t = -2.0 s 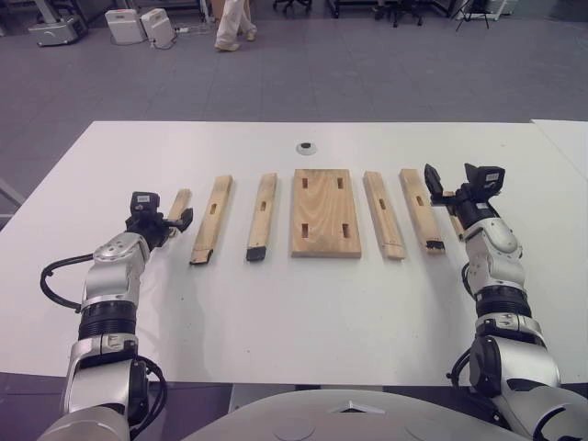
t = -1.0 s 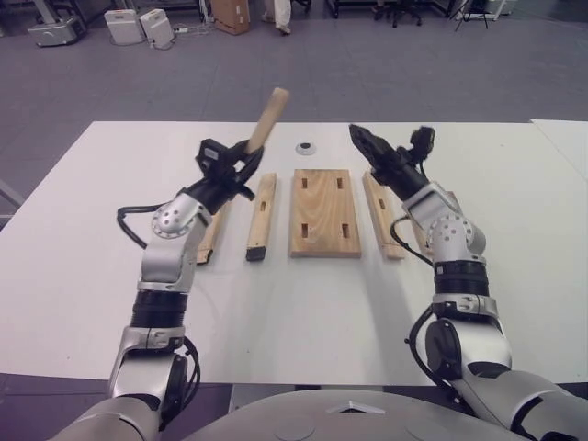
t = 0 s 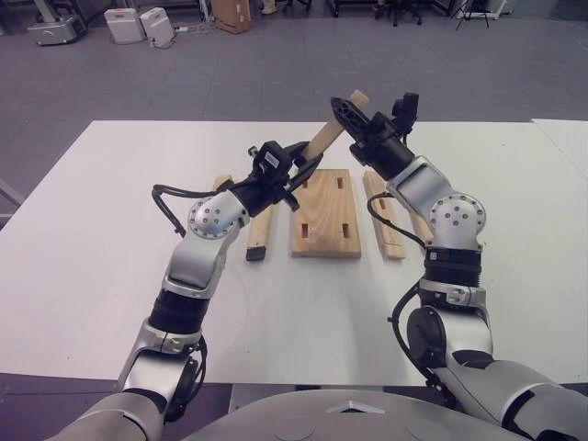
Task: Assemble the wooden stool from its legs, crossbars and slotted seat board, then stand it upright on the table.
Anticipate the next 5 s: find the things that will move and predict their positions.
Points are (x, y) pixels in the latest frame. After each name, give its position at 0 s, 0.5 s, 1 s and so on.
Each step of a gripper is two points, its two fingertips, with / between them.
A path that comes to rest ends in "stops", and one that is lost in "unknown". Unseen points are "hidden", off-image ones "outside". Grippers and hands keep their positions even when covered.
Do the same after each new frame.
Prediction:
short wooden crossbar: (332, 129) (401, 164) (402, 180) (400, 181) (399, 181) (399, 180) (368, 158) (355, 159) (301, 163) (294, 180) (311, 193)
wooden stool leg: (383, 214) (383, 214) (385, 214) (393, 212) (393, 211) (391, 211) (347, 191) (326, 187) (269, 183) (256, 187) (269, 187)
left gripper: (309, 141)/(323, 153) (273, 146)/(298, 164) (266, 143)/(291, 159) (263, 143)/(288, 158) (263, 142)/(289, 157) (270, 146)/(294, 158) (302, 149)/(315, 147) (311, 146)/(320, 147) (246, 157)/(259, 149) (227, 162)/(250, 155) (247, 161)/(273, 157)
right gripper: (331, 97)/(345, 102) (403, 140)/(416, 146) (402, 158)/(415, 163) (391, 167)/(411, 171) (378, 200)/(404, 193) (382, 210)/(405, 204) (344, 197)/(362, 184) (325, 197)/(342, 182) (342, 208)/(359, 191) (346, 236)/(363, 216) (345, 242)/(360, 221)

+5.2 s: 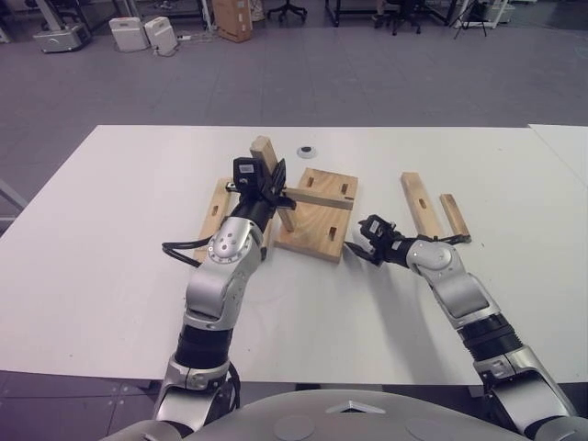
short wooden crossbar: (318, 198) (325, 200) (343, 208) stops
wooden stool leg: (276, 186) (281, 189) (297, 201) stops
slotted wooden seat board: (319, 214) (321, 214) (331, 219) stops
wooden stool leg with black tip: (262, 217) (262, 217) (262, 217) (262, 214) (261, 213) (260, 214) (261, 212) (278, 168) (319, 105) (405, 144) (424, 198)
left gripper: (258, 161)/(284, 158) (253, 144)/(301, 145) (248, 134)/(297, 139) (228, 216)/(271, 217) (244, 165)/(268, 168) (247, 169)/(266, 172) (241, 222)/(265, 223) (254, 191)/(277, 198) (281, 134)/(304, 152) (252, 137)/(279, 161) (238, 129)/(275, 153)
right gripper: (344, 242)/(359, 221) (356, 226)/(372, 207) (398, 195)/(421, 180) (390, 196)/(414, 183) (381, 125)/(400, 122) (372, 96)/(384, 100) (361, 118)/(375, 122) (353, 94)/(370, 97) (337, 54)/(354, 60) (421, 101)/(438, 109) (444, 159)/(460, 168)

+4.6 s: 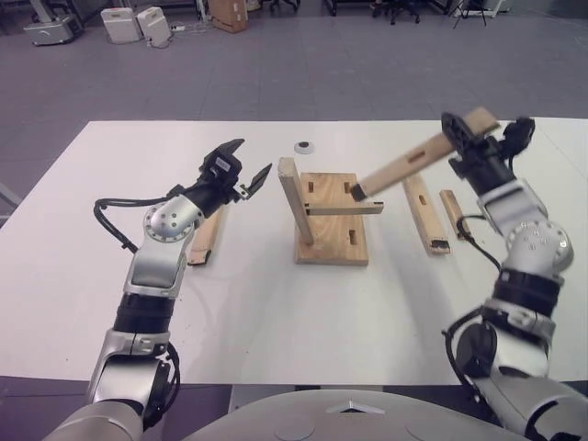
short wooden crossbar: (345, 208) (345, 209) (382, 199) (390, 198) (384, 202) (374, 206) (368, 209) (368, 211) (366, 216) (362, 213) (338, 224)
wooden stool leg: (298, 202) (300, 202) (335, 203) (343, 204) (339, 205) (329, 208) (323, 210) (325, 210) (323, 213) (322, 215) (321, 235)
slotted wooden seat board: (331, 219) (333, 220) (355, 219) (357, 218) (355, 218) (348, 221) (343, 222) (343, 222) (342, 223) (335, 223) (333, 236)
wooden stool leg with black tip: (424, 154) (424, 209) (424, 194) (430, 195) (427, 195) (420, 198) (414, 198) (413, 199) (412, 203) (408, 194) (359, 199)
left gripper: (244, 139)/(272, 164) (237, 127)/(276, 151) (268, 96)/(310, 123) (292, 93)/(334, 122) (321, 91)/(363, 127) (315, 88)/(358, 123) (312, 86)/(356, 120) (315, 87)/(357, 122) (310, 89)/(353, 125) (285, 21)/(340, 67) (275, 94)/(316, 137)
right gripper: (443, 113)/(459, 121) (445, 171)/(460, 179) (424, 155)/(451, 159) (428, 157)/(457, 161) (414, 169)/(456, 167) (402, 164)/(455, 153) (390, 167)/(449, 153) (373, 184)/(425, 172) (356, 201)/(401, 181) (411, 96)/(458, 77) (399, 139)/(436, 115)

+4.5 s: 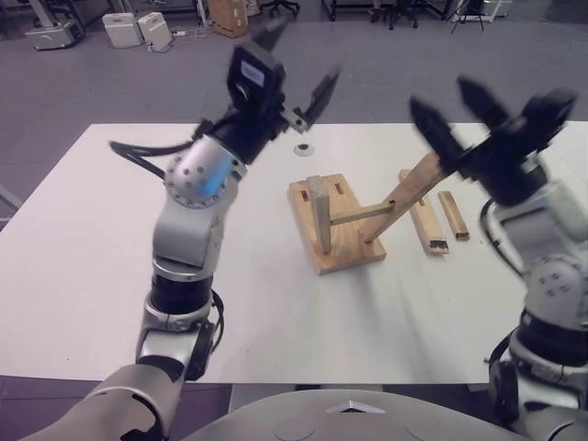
short wooden crossbar: (362, 213) (338, 224) (315, 235) (291, 245) (285, 191) (330, 160) (336, 164) stops
wooden stool leg: (322, 215) (321, 235) (321, 255) (321, 276) (266, 211) (363, 155) (375, 154) stops
slotted wooden seat board: (335, 223) (333, 236) (331, 248) (329, 261) (331, 246) (321, 236) (338, 241) stops
wooden stool leg with black tip: (408, 194) (359, 199) (311, 205) (262, 210) (296, 160) (296, 150) (300, 157) stops
short wooden crossbar: (456, 216) (456, 216) (456, 216) (456, 216) (456, 216) (456, 216) (456, 216) (467, 196) (431, 127) (339, 11) (262, 98)
left gripper: (285, 21)/(340, 67) (275, 94)/(316, 137) (265, 168)/(293, 206) (254, 241)/(269, 276) (238, 193)/(258, 230) (273, 187)/(288, 219) (286, 212)/(300, 244) (262, 120)/(297, 138) (259, 43)/(297, 50) (283, 0)/(303, 0) (230, 81)/(247, 78)
right gripper: (411, 96)/(458, 77) (399, 139)/(436, 115) (387, 182)/(413, 152) (376, 225)/(390, 189) (370, 205)/(398, 175) (356, 224)/(380, 192) (438, 208)/(481, 203) (456, 198)/(484, 197) (425, 139)/(447, 133) (338, 36)/(366, 13) (394, 86)/(423, 70)

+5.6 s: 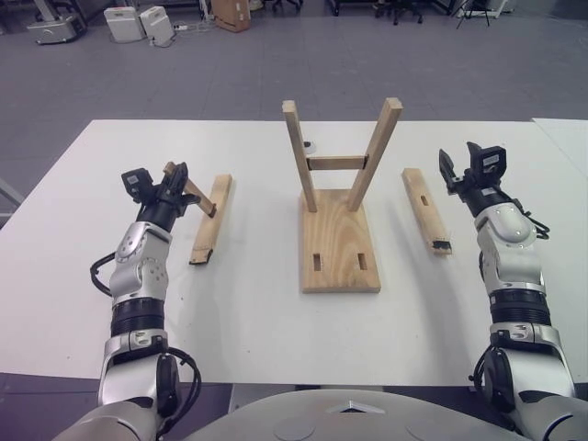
short wooden crossbar: (191, 189) (191, 186) (195, 194) (195, 194) (174, 36) (277, 11) (368, 150) (375, 199) (364, 218) stops
wooden stool leg with black edge: (211, 220) (204, 220) (202, 227) (203, 222) (209, 66) (311, 44) (399, 171) (413, 205) stops
left gripper: (172, 168)/(185, 163) (178, 165)/(192, 163) (190, 208)/(207, 204) (182, 231)/(206, 236) (185, 97)/(221, 104) (268, 80)/(304, 96) (305, 160)/(335, 189) (288, 174)/(319, 202) (262, 168)/(295, 191) (257, 163)/(291, 184) (258, 157)/(292, 178)
right gripper: (440, 149)/(468, 141) (429, 156)/(455, 148) (430, 155)/(456, 147) (429, 153)/(455, 145) (382, 26)/(403, 24) (361, 0)/(381, 0) (418, 121)/(437, 128) (420, 158)/(438, 162) (404, 166)/(421, 166) (405, 184)/(425, 182) (411, 205)/(433, 202)

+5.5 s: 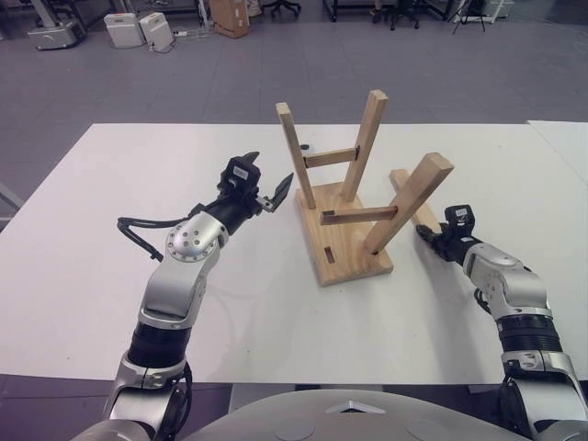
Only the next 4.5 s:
short wooden crossbar: (331, 157) (331, 157) (331, 157) (331, 157) (329, 157) (322, 154) (317, 152) (319, 153) stops
wooden stool leg: (365, 145) (365, 145) (365, 145) (365, 145) (363, 145) (311, 144) (284, 143) (285, 144) (288, 146) (288, 148)
slotted wooden seat board: (342, 232) (342, 232) (342, 232) (342, 232) (338, 232) (321, 228) (310, 227) (311, 228) (318, 229) (322, 230)
wooden stool leg with black tip: (297, 155) (297, 155) (297, 155) (297, 155) (295, 155) (334, 150) (353, 148) (354, 149) stops
short wooden crossbar: (360, 215) (360, 215) (360, 215) (360, 215) (354, 216) (322, 210) (304, 208) (305, 209) (318, 214) (325, 217)
wooden stool leg with black edge: (410, 203) (411, 203) (411, 203) (411, 203) (405, 205) (371, 207) (352, 208) (354, 209) (369, 209) (377, 209)
wooden stool leg with black band: (420, 208) (459, 2) (407, 2) (272, 3) (244, 162) (244, 200) (251, 197) (259, 196) (271, 202) (278, 206)
left gripper: (259, 152)/(293, 173) outside outside outside (209, 175)/(222, 164) (210, 172)/(228, 164) (226, 177)/(251, 171) (246, 194)/(278, 189) (259, 200)/(289, 210) (275, 139)/(300, 160)
right gripper: (416, 225)/(442, 221) (432, 7)/(482, 0) (392, 19)/(444, 0) (441, 4)/(495, 0) (395, 197)/(420, 182) (356, 243)/(373, 227) (340, 241)/(355, 223) (371, 213)/(391, 198) (410, 153)/(436, 142) (390, 127)/(413, 118)

